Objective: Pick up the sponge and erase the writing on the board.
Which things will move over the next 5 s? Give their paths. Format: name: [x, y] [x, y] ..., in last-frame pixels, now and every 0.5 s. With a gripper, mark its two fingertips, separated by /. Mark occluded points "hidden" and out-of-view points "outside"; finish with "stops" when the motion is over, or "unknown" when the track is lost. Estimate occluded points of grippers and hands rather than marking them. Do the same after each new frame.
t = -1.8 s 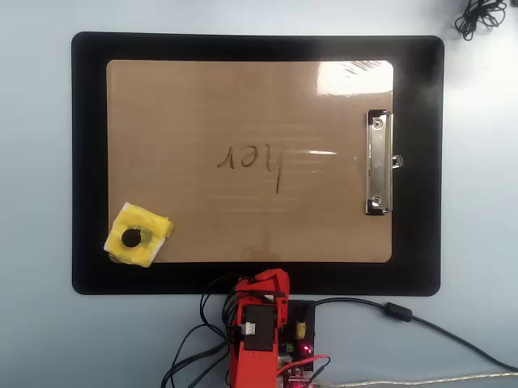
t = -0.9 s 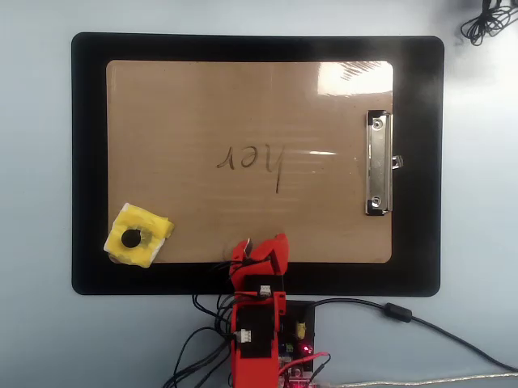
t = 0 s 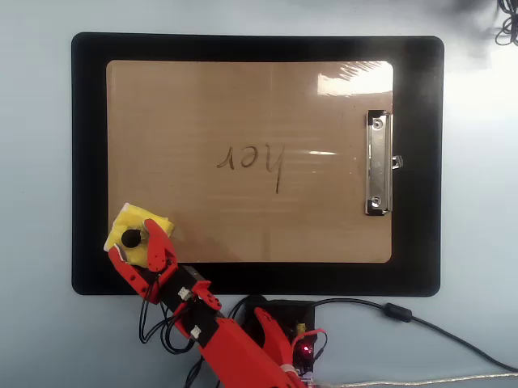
yellow sponge with black knob: [138, 235] [138, 235] [190, 221] [243, 206] [284, 197] [273, 208] [265, 216] [270, 210] [273, 201] [261, 196] [254, 200]
red robot gripper: [114, 247]/[147, 221] [113, 245]/[134, 218] [170, 224]/[191, 207] [227, 203]/[248, 196] [271, 188]/[292, 189] [264, 194]/[281, 194] [259, 198]/[274, 198] [265, 192]/[279, 193] [268, 182]/[282, 183] [256, 178]/[270, 178] [247, 183]/[261, 182]

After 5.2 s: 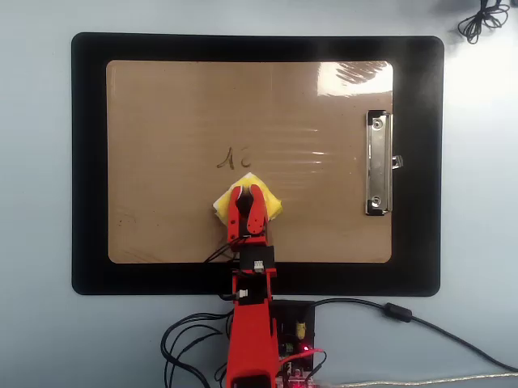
yellow sponge with black knob: [247, 205] [245, 195] [231, 180] [223, 151] [208, 164] [180, 206] [152, 248] [146, 256] stops
red robot gripper: [239, 188]/[253, 186] [237, 178]/[251, 176] [221, 164]/[235, 162] [213, 134]/[227, 132] [193, 148]/[207, 144] [152, 189]/[172, 176] [110, 229]/[136, 208] [206, 179]/[240, 177] [255, 259]/[284, 255] [257, 281]/[285, 278] [255, 280]/[282, 278]

